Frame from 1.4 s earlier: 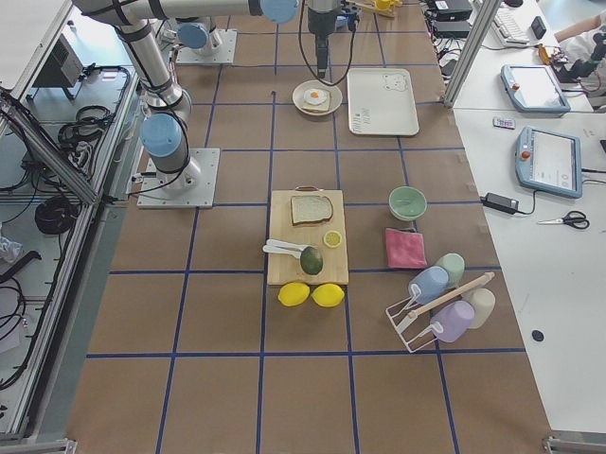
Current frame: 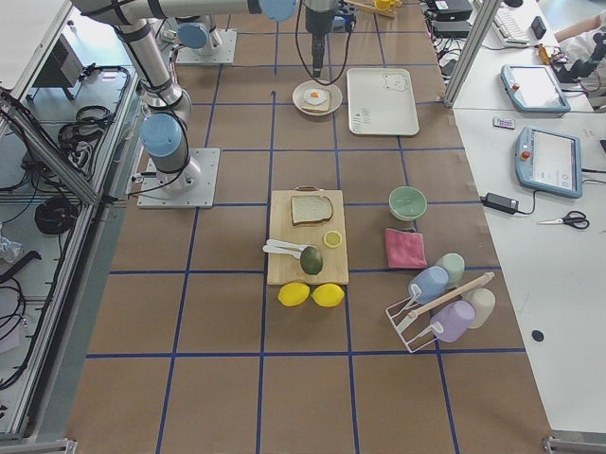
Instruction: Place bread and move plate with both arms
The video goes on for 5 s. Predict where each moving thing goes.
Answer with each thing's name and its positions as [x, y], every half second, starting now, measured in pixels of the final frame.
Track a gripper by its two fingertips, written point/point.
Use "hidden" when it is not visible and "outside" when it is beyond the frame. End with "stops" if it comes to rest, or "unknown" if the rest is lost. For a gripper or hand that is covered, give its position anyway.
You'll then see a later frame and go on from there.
robot's right gripper: [317, 60]/[317, 78] [316, 62]/[315, 80] [316, 63]/[315, 81] [317, 64]/[316, 82] [319, 70]/[317, 88] [320, 77]/[318, 95] [328, 105]/[324, 122] [331, 149]/[328, 163] [327, 176]/[323, 189] [323, 190]/[319, 203] [320, 195]/[318, 203]

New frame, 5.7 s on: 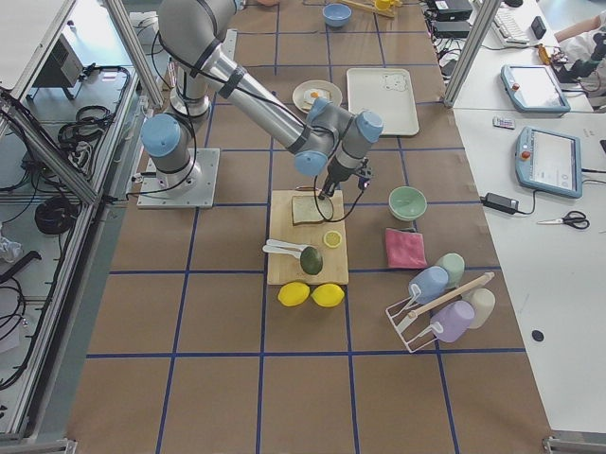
bread slice: [312, 209] [312, 197] [313, 163] [314, 128] [310, 102] [311, 91] [315, 92] [319, 93] stops
robot's left gripper: outside outside outside outside outside outside outside outside outside outside outside/[328, 8]
robot's right gripper: [320, 198]/[320, 199] [320, 185]/[320, 185] [323, 158]/[323, 159] [322, 111]/[322, 111] [317, 78]/[317, 78] [321, 77]/[320, 77] [326, 78]/[322, 81] [336, 69]/[326, 80] [324, 62]/[320, 78] [324, 66]/[325, 84] [332, 60]/[334, 79]

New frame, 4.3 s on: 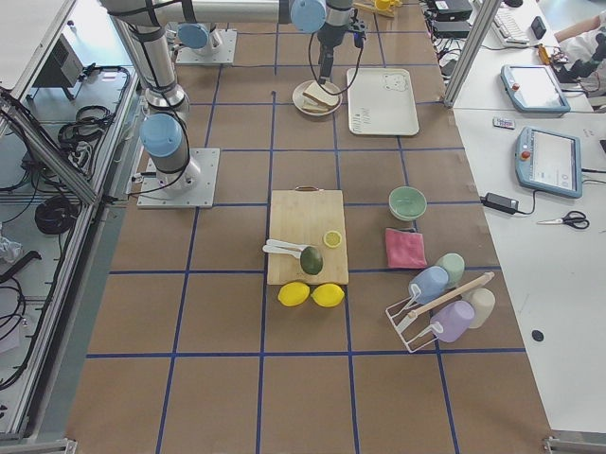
bread slice: [321, 94] [321, 94] [321, 94] [321, 94] [321, 93] [322, 91] [331, 88] [352, 82] [374, 75] [385, 79] [389, 88]
round cream plate with toast and egg: [317, 97] [317, 97] [317, 97] [317, 97] [317, 96] [317, 95] [326, 92] [347, 86] [368, 80] [380, 84] [384, 92]
robot's left gripper: outside outside [321, 24]/[325, 34] [312, 56]/[315, 65] [313, 74]/[314, 82] [315, 79]/[316, 85] [319, 78]/[319, 79] [330, 69]/[331, 69] [358, 61]/[358, 61] [378, 69]/[378, 70] [375, 78]/[375, 78]
robot's right gripper: [322, 66]/[321, 83] [332, 60]/[334, 80] [331, 59]/[333, 78] [332, 58]/[334, 77] [334, 57]/[336, 76] [337, 58]/[338, 78] [339, 60]/[340, 79] stops

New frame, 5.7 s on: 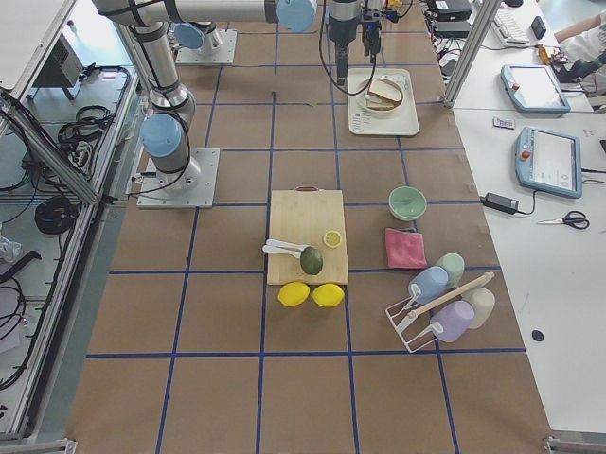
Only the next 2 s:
robot's left gripper: [368, 56]/[373, 63] [348, 17]/[354, 25] outside outside outside

